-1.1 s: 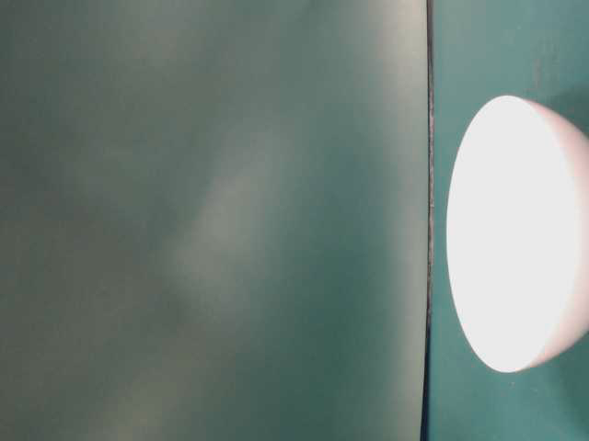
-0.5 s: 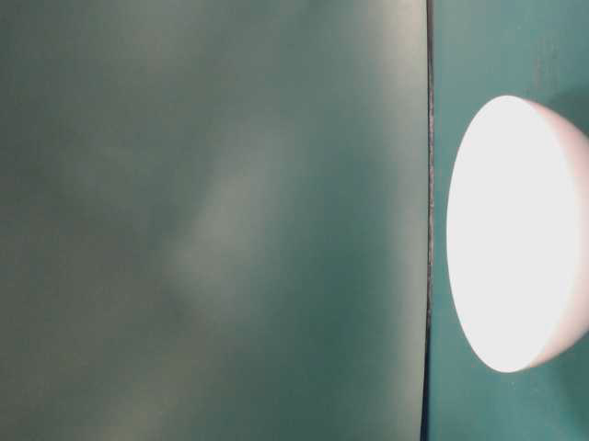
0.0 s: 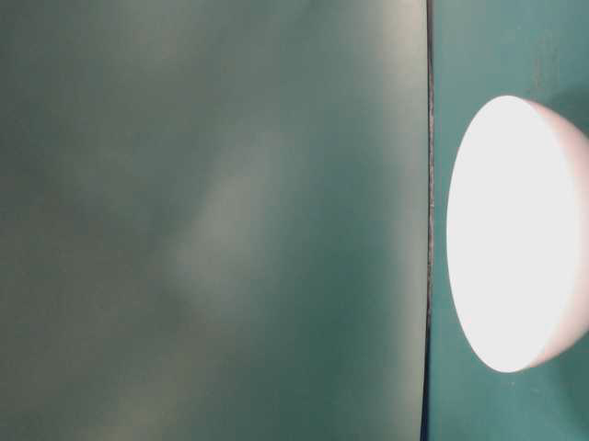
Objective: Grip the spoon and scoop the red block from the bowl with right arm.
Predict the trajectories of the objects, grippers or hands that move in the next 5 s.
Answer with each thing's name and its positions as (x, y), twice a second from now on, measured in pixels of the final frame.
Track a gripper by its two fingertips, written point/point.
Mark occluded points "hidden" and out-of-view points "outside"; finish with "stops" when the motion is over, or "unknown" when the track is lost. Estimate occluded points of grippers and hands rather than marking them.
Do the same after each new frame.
red plastic spoon: hidden hidden hidden hidden hidden hidden (560, 40) (374, 116) (377, 167) (427, 156) (476, 145)
robot's right gripper: outside outside outside outside outside outside outside outside/(361, 11) (321, 111)/(351, 115) (413, 72)/(409, 70) (470, 81)/(458, 80)

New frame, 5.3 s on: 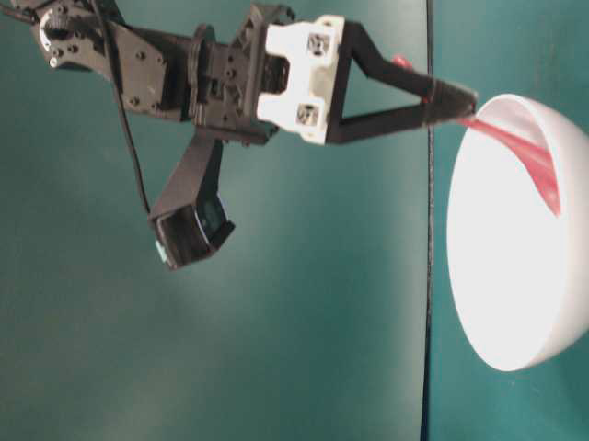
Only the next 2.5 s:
red plastic spoon: (503, 139) (498, 204) (504, 187) (430, 149) (281, 170) (250, 175)
small red block: hidden (546, 310) (555, 280) (440, 223) (284, 243) (258, 247)
robot's right gripper: (475, 115)/(462, 113) (467, 180)/(455, 170) (473, 168)/(460, 158) (401, 103)/(400, 99) (231, 125)/(251, 124) (205, 122)/(228, 122)

